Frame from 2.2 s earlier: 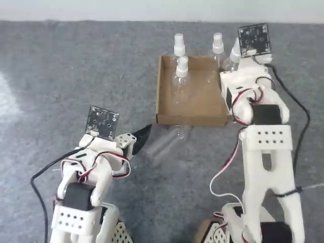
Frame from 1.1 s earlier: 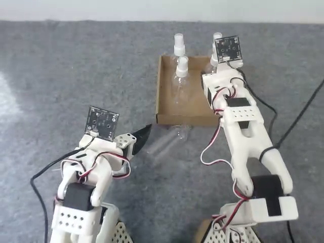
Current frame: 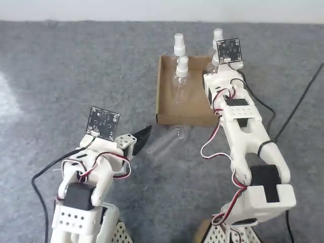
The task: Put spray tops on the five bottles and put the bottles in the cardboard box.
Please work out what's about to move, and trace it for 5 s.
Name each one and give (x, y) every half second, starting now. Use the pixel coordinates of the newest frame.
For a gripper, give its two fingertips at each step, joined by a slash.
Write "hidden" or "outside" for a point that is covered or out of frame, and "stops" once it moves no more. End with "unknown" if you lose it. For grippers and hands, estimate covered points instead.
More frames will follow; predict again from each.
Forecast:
clear bottle with white spray top: (213, 77) hidden hidden hidden hidden hidden (216, 84) stops
clear plastic bottle: (168, 142) (168, 142) (168, 142) (168, 142) (168, 142) (168, 142) (167, 143) (165, 149) (163, 155) (178, 155) (218, 147)
left gripper: (115, 115)/(151, 126) (115, 115)/(151, 126) (115, 115)/(151, 126) (111, 114)/(147, 124) (88, 110)/(124, 115) (65, 105)/(102, 107) (46, 101)/(84, 100) (46, 101)/(83, 100) (45, 100)/(82, 101) (54, 106)/(86, 111) (76, 119)/(100, 136)
right gripper: (204, 71)/(224, 70) (205, 70)/(226, 69) (206, 69)/(228, 68) (204, 73)/(226, 73) (184, 96)/(208, 98) (165, 118)/(190, 123) (150, 138)/(176, 144) (150, 145)/(174, 148) (150, 152)/(172, 153) (167, 157)/(188, 154) (212, 159)/(229, 149)

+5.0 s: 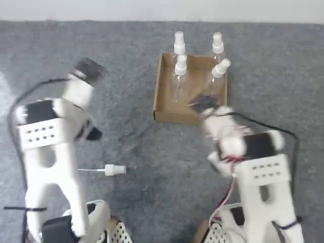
clear plastic bottle: (218, 147) (287, 143) (287, 143) (287, 143) (287, 143) (287, 143) hidden hidden hidden hidden hidden
white spray top with tube: (105, 170) (105, 170) (105, 170) (105, 168) (106, 167) (104, 163) (111, 147) (124, 127) (124, 126) (125, 125) (100, 94)
left gripper: (76, 119)/(100, 136) (111, 150)/(119, 175) (113, 158)/(120, 176) (114, 159)/(122, 166) (115, 153)/(124, 168) (113, 151)/(121, 163) (117, 135)/(125, 140) (124, 113)/(135, 114) (124, 111)/(136, 113) (125, 109)/(136, 111) (91, 77)/(104, 75)
right gripper: (212, 159)/(229, 149) (274, 161)/(295, 148) (274, 161)/(295, 148) (274, 160)/(295, 148) (274, 160)/(295, 148) (273, 162)/(294, 149) (275, 157)/(295, 146) (278, 149)/(297, 141) (273, 142)/(292, 136) (268, 140)/(287, 136) (201, 135)/(219, 126)

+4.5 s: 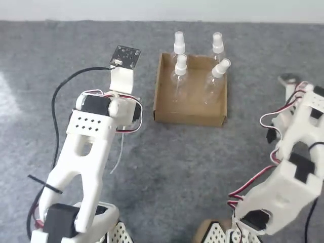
clear plastic bottle: hidden hidden hidden (138, 137) (137, 135) (137, 134) (137, 134) (138, 133) (138, 132) (140, 130) (150, 124)
white spray top with tube: (125, 125) (100, 94) (80, 67) (86, 65) (95, 69) (100, 70) (98, 69) (118, 100) (125, 103) (133, 105) (143, 97)
left gripper: (125, 109)/(136, 111) (91, 77)/(104, 75) (63, 51)/(78, 45) (68, 51)/(82, 44) (78, 54)/(92, 47) (83, 55)/(97, 49) (81, 54)/(95, 48) (108, 84)/(123, 82) (115, 92)/(131, 91) (121, 98)/(138, 98) (121, 94)/(145, 95)
right gripper: (268, 140)/(287, 136) (201, 135)/(219, 126) (141, 136)/(157, 121) (128, 142)/(144, 125) (126, 138)/(144, 121) (126, 136)/(143, 119) (126, 136)/(143, 118) (126, 136)/(144, 116) (127, 135)/(144, 115) (130, 133)/(146, 113) (137, 126)/(155, 107)

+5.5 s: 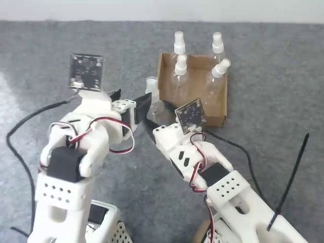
clear plastic bottle: (159, 117) (166, 95) (154, 95) (153, 100) (170, 95) (184, 89) (185, 94) (186, 100) (185, 100) (187, 100) (190, 99)
white spray top with tube: (153, 90) (161, 62) (147, 62) (148, 71) (170, 69) (186, 65) (187, 72) (188, 79) (188, 79) (191, 79) (194, 79)
left gripper: (120, 90)/(151, 93) (114, 107)/(146, 116) (118, 109)/(151, 126) (118, 109)/(154, 127) (100, 108)/(121, 116) (83, 107)/(88, 107) stops
right gripper: (144, 118)/(165, 101) (147, 87)/(173, 76) (136, 90)/(162, 79) (135, 95)/(160, 85) (154, 87)/(178, 80) (171, 79)/(193, 75) (173, 86)/(194, 82) (175, 93)/(196, 88) (174, 93)/(195, 88) (177, 93)/(199, 87) (179, 93)/(204, 86)

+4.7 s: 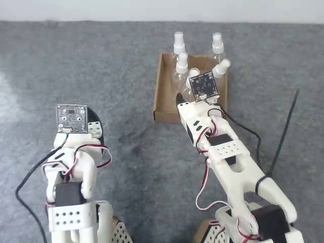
left gripper: (83, 107)/(89, 107) (83, 107)/(89, 107) (83, 107)/(89, 107) (83, 107)/(89, 107) (91, 121)/(96, 121) (95, 128)/(100, 128) (96, 137)/(101, 138) (96, 145)/(101, 145) (98, 151)/(103, 152) stops
right gripper: (179, 93)/(201, 87) (180, 93)/(206, 86) (180, 92)/(216, 85) (186, 95)/(219, 87) (214, 125)/(229, 121) (228, 140)/(235, 139) (240, 144)/(246, 143) (242, 144)/(248, 144) stops

